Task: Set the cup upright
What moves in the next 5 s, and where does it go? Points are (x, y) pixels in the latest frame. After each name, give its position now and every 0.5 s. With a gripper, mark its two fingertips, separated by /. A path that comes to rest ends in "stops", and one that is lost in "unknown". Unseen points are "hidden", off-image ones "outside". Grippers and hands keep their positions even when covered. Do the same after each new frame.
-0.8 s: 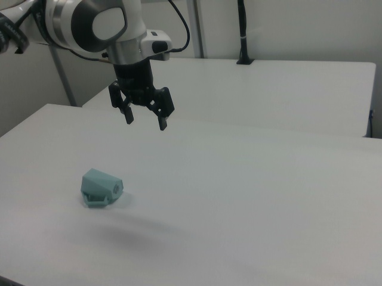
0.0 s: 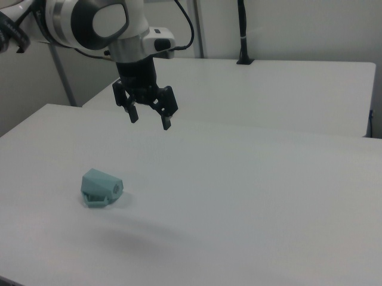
teal hexagonal mug: (101, 188) (101, 188) (101, 188) (101, 188) (101, 188) (101, 188) (101, 188) (101, 188) (101, 187) (100, 187) (92, 166)
gripper: (168, 127)/(138, 120) (126, 124)/(102, 122) (99, 123)/(82, 128) (79, 138)/(70, 149) (71, 148)/(65, 161) (78, 154)/(73, 168) (91, 165)/(86, 179) (101, 174)/(99, 181) (103, 176)/(102, 179) (102, 175)/(101, 177) (96, 157)/(96, 159)

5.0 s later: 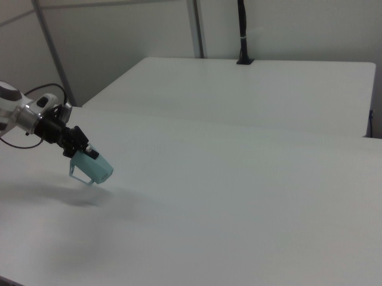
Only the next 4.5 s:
teal hexagonal mug: (91, 166) (102, 144) (123, 148) (139, 165) (152, 185) (151, 187) (148, 188) stops
gripper: (96, 157)/(96, 159) (111, 137)/(110, 137) (134, 141)/(132, 140) (163, 171)/(161, 170) (167, 190)/(165, 188) (170, 191)/(168, 190) (162, 189)/(160, 187) (163, 191)/(158, 187) (164, 182)/(151, 173) (146, 122)/(125, 111)

